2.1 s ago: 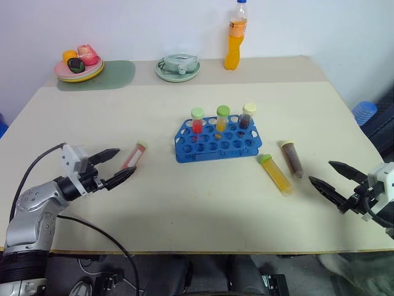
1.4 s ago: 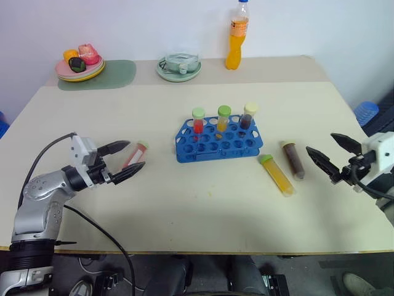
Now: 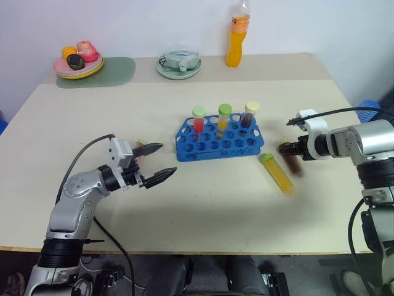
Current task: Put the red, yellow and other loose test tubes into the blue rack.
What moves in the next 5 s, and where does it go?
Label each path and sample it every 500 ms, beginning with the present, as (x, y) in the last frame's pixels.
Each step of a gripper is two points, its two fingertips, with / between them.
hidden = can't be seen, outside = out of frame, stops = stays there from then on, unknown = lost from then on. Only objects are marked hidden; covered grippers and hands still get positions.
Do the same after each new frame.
dark brown test tube with cream cap: (292, 159) (294, 158) (251, 133) (248, 118) (248, 121) (247, 125) (247, 130) (247, 133) (251, 134) stops
yellow test tube with green cap: (276, 175) (276, 175) (276, 175) (272, 174) (266, 173) hidden hidden (271, 171) (273, 173) (274, 172) (255, 164)
red test tube with pale green cap: (133, 158) (133, 158) (133, 158) hidden hidden (122, 161) (124, 160) (127, 159) stops
left gripper: (164, 144)/(177, 167) (165, 145)/(179, 168) (167, 146)/(181, 170) (170, 142)/(184, 165) (172, 137)/(187, 160) (176, 138)/(190, 161) (179, 140)/(193, 163) (184, 143)/(197, 166) (185, 144)/(198, 168) (185, 147)/(198, 170) (184, 148)/(197, 171)
right gripper: (279, 150)/(286, 145) (279, 152)/(286, 146) (242, 128)/(254, 118) (242, 107)/(258, 103) (245, 110)/(260, 110) (238, 115)/(259, 115) (239, 127)/(266, 123) (261, 146)/(284, 136) (260, 163)/(277, 144) (258, 166)/(268, 150) (242, 161)/(251, 152)

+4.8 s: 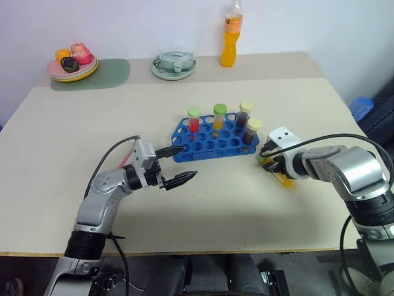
yellow test tube with green cap: (276, 171) (224, 153) (217, 135) (216, 128) (214, 129) (216, 132) (218, 137) (220, 138) (224, 138) stops
left gripper: (185, 147)/(198, 171) (183, 149)/(196, 171) (177, 150)/(190, 171) (174, 150)/(187, 171) (171, 147)/(186, 167) (167, 145)/(183, 165) (164, 147)/(179, 166) (151, 139)/(169, 153) (138, 130)/(144, 135) (138, 135)/(144, 144) (131, 141)/(145, 154)
right gripper: (263, 166)/(269, 159) (211, 152)/(223, 141) (206, 129)/(220, 122) (205, 119)/(220, 114) (204, 120)/(219, 116) (205, 124)/(222, 118) (204, 132)/(225, 120) (223, 156)/(243, 138) (242, 165)/(258, 142) (245, 163)/(261, 140) (244, 161)/(261, 137)

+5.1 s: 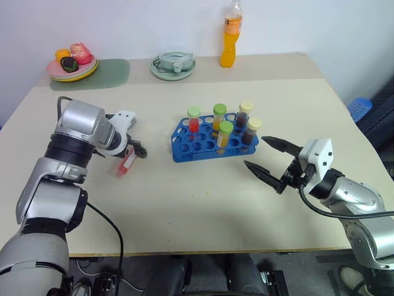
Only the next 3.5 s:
red test tube with pale green cap: (128, 160) (127, 160) (152, 152) (180, 141) (204, 132) (203, 138) stops
left gripper: (129, 142)/(145, 156) (129, 147)/(136, 154) (152, 140)/(162, 146) (178, 131)/(191, 137) (200, 123)/(215, 129) (199, 127)/(215, 135) (188, 123)/(208, 144) (151, 142)/(169, 160)
right gripper: (244, 160)/(261, 137) (244, 163)/(262, 141) (251, 165)/(270, 142) (260, 168)/(280, 146) (267, 170)/(288, 148) (265, 169)/(287, 148) (265, 168)/(287, 147) (271, 173)/(292, 154)

